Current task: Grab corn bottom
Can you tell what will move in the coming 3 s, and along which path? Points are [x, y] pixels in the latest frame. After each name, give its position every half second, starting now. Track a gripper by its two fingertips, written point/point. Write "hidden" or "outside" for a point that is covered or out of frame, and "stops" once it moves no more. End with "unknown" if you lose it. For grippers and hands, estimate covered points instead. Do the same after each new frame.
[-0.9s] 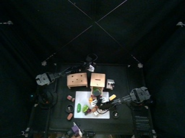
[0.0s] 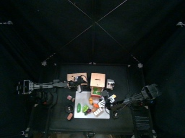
left gripper: [88, 83]/[87, 86] [86, 95]/[85, 102] [87, 97]/[87, 103] [90, 96]/[89, 102] [92, 96]/[91, 102] [93, 97]/[92, 102] [94, 97]/[93, 102]

